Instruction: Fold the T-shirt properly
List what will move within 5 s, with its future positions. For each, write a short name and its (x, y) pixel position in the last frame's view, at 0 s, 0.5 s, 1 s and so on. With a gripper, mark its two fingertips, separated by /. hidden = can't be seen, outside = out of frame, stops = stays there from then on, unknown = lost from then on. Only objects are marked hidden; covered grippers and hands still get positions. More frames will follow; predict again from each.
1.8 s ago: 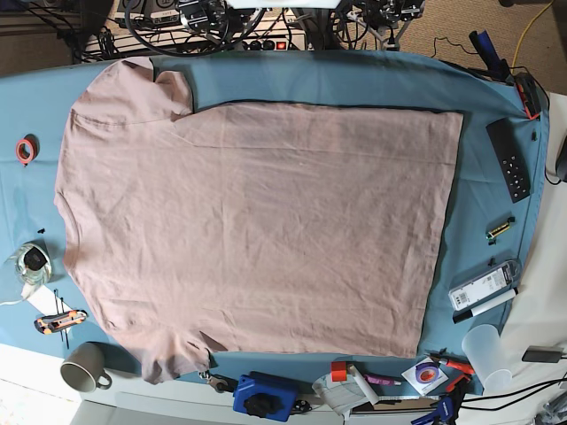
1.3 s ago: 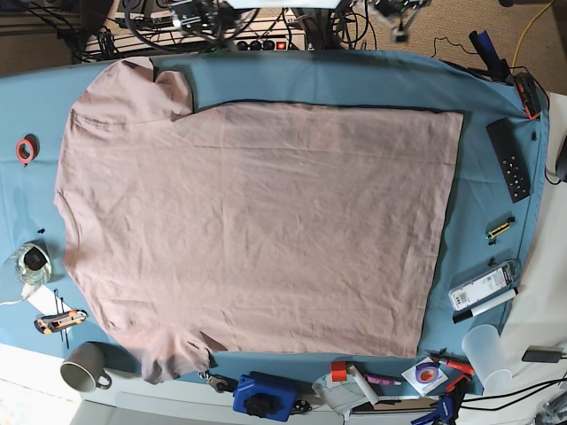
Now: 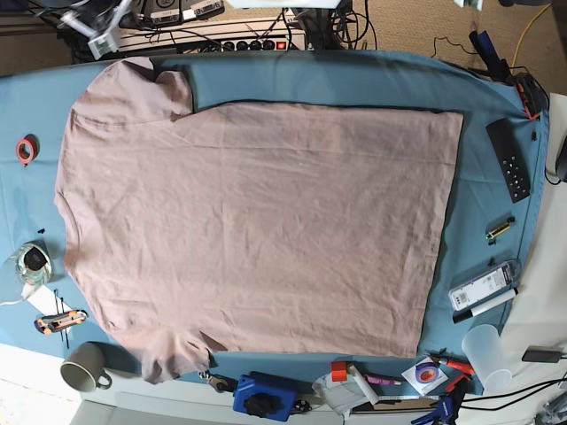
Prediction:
robot's left gripper: outside (441, 30)/(441, 29) (453, 36)/(429, 31) (453, 39)/(429, 35) (454, 45)/(430, 40) (455, 54)/(430, 50) (456, 116)/(431, 112) (460, 139)/(439, 140) (464, 137)/(444, 138) (436, 134)/(422, 134) (429, 133)/(427, 133)
robot's right gripper: (136, 8)/(136, 8) (67, 71)/(66, 71) (61, 70)/(37, 76) (80, 77)/(59, 79) (106, 81)/(90, 79) (130, 80)/(119, 77) (135, 84)/(124, 82) (136, 84)/(124, 81) (136, 83)/(125, 81) (137, 83)/(125, 81) (132, 77)/(131, 77)

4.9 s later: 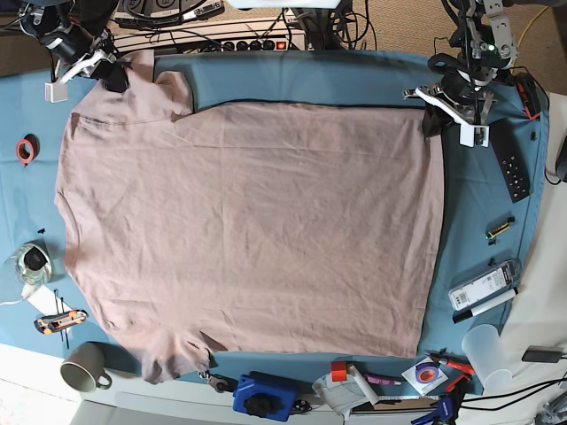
dusty pink T-shirt: (245, 222) (248, 212) (263, 174) (262, 183) (261, 195) (257, 210) (255, 217) (253, 220) (253, 225) stops
robot's left gripper: (429, 132)/(427, 132) (441, 118)/(439, 118) (471, 76)/(470, 76) (478, 88)/(476, 88) (490, 133)/(488, 133) (485, 173)/(483, 173) (465, 201)/(462, 201) (465, 216)/(462, 216) (458, 243)/(457, 243) (462, 245)/(448, 245) (470, 238)/(452, 238)
robot's right gripper: (132, 77)/(132, 77) (101, 78)/(100, 78) (94, 43)/(93, 43) (87, 64)/(86, 64) (98, 96)/(97, 96) (104, 142)/(103, 142) (86, 167)/(85, 167) (97, 194)/(97, 194) (103, 208)/(102, 208) (104, 212)/(93, 209) (72, 223)/(61, 220)

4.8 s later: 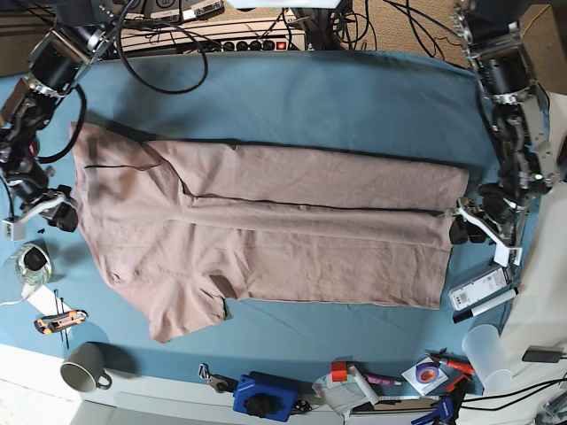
dusty pink T-shirt: (253, 225) (253, 225) (253, 225) (253, 225) (254, 225) (254, 225) (254, 225) (258, 218) (262, 211) (264, 179) (266, 162)
robot's left gripper: (470, 244)/(452, 245) (470, 220)/(453, 221) (473, 200)/(454, 197) (527, 169)/(508, 168) (532, 176)/(513, 176) (487, 198)/(466, 195) (466, 195)/(448, 196) (451, 189)/(449, 189) (464, 177)/(463, 177) (477, 131)/(476, 131) (489, 120)/(488, 120)
robot's right gripper: (82, 221)/(72, 218) (54, 209)/(44, 205) (54, 175)/(43, 171) (86, 139)/(76, 135) (117, 148)/(110, 144) (119, 148)/(112, 145) (120, 148)/(112, 144) (118, 144)/(117, 144) (108, 128)/(107, 128) (96, 97)/(95, 97) (90, 82)/(89, 82)

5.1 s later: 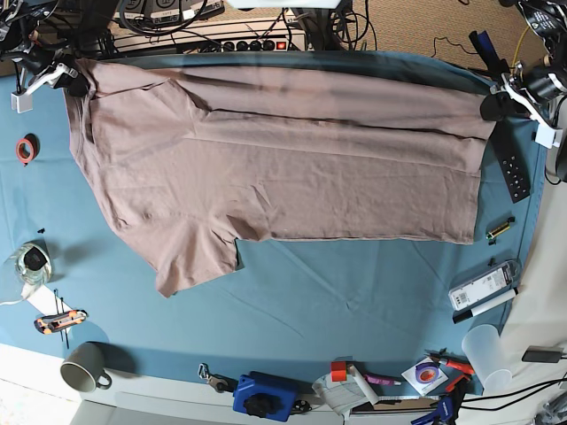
robot's left gripper: (488, 121)/(487, 121) (502, 146)/(486, 144) (512, 171)/(493, 167) (512, 171)/(493, 167) (509, 170)/(490, 166) (505, 168)/(486, 164) (505, 168)/(486, 164) (505, 168)/(486, 164) (505, 168)/(487, 164) (511, 183)/(491, 177) (481, 239)/(459, 235)
robot's right gripper: (90, 82)/(89, 82) (67, 108)/(62, 107) (65, 196)/(59, 195) (115, 236)/(109, 235) (130, 214)/(129, 214) (138, 185)/(136, 185) (117, 166)/(116, 167) (124, 171)/(112, 175) (118, 229)/(107, 228) (147, 232)/(138, 230) (179, 231)/(170, 230)

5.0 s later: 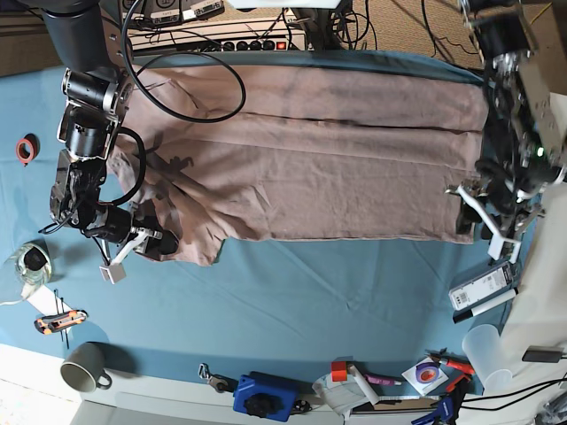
dusty pink T-shirt: (270, 155) (270, 155) (269, 155) (267, 159) (267, 156) (269, 148) (272, 131) (274, 121) stops
robot's left gripper: (481, 239)/(459, 235) (469, 236)/(451, 236) (455, 234)/(454, 234) (451, 238)/(450, 238) (467, 239)/(466, 239) (470, 209)/(470, 209) (487, 184)/(487, 183) (486, 172)/(485, 172) (480, 173)/(480, 172) (453, 171)/(436, 159) (436, 170)/(417, 159)
robot's right gripper: (179, 231)/(170, 230) (180, 229)/(171, 227) (175, 226)/(175, 226) (159, 258)/(158, 259) (161, 264)/(160, 264) (149, 218)/(148, 219) (128, 183)/(127, 183) (100, 135)/(99, 135) (99, 124)/(98, 124) stops

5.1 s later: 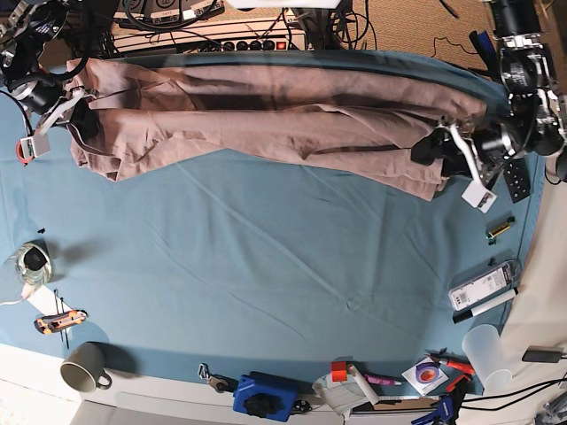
dusty pink T-shirt: (275, 119) (270, 127) (268, 137) (268, 147) (267, 154) (268, 154) (268, 146) (269, 133) (269, 122) (267, 115) (263, 114)
robot's left gripper: (432, 174)/(413, 163) (420, 173)/(419, 173) (444, 210)/(443, 209) (469, 217)/(468, 217) (483, 226)/(482, 226) (482, 226)/(481, 226) (472, 210)/(471, 210) (473, 182)/(472, 182) (467, 158)/(466, 158) (462, 144)/(462, 144) (465, 138)/(447, 132)
robot's right gripper: (99, 124)/(98, 124) (96, 131)/(95, 131) (86, 170)/(85, 170) (113, 207)/(112, 207) (111, 242)/(110, 242) (122, 229)/(121, 229) (126, 209)/(125, 209) (121, 158)/(120, 158) (106, 138)/(105, 138) (94, 137)/(93, 137) (98, 137)/(88, 137)

